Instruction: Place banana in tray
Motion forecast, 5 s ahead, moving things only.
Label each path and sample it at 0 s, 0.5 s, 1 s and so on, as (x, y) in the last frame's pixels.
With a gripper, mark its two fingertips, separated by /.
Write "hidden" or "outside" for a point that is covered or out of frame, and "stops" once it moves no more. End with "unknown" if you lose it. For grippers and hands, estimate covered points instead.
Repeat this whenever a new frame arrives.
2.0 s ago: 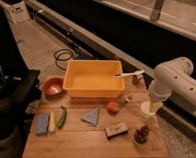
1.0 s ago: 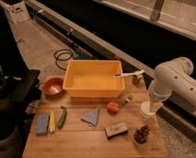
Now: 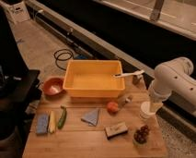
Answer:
robot's right gripper: (152, 112)/(147, 94) (152, 108)/(142, 90) (136, 109)/(120, 94) (136, 109)/(119, 94) (138, 103)/(120, 91) (116, 100)/(98, 92) (105, 101)/(87, 93) (105, 100)/(87, 93) (93, 100)/(76, 94) (76, 101)/(59, 95) (73, 101)/(55, 96)

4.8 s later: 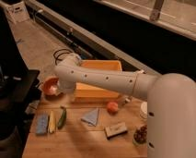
robot's right gripper: (73, 101)/(56, 95) (72, 102)/(55, 96) (62, 106)/(46, 101) (59, 110)/(42, 105) (59, 111)/(42, 106) (59, 115)/(43, 110) (60, 116)/(44, 110) (61, 116)/(46, 111) (58, 117)/(48, 114) (53, 115)/(52, 115) (54, 111)/(53, 110)

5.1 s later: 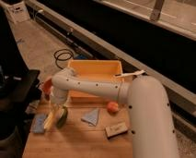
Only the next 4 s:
yellow banana: (50, 119) (58, 114) (69, 97) (72, 91) (76, 85) (86, 77) (92, 74) (93, 75) (95, 76)
robot's right gripper: (55, 110)/(54, 110) (65, 106)/(63, 105) (76, 89)/(75, 88) (80, 80)/(79, 79) (84, 79)/(83, 78) (96, 70)/(95, 69) (100, 72)/(100, 71) (100, 73)/(100, 72) (102, 75)/(102, 74)

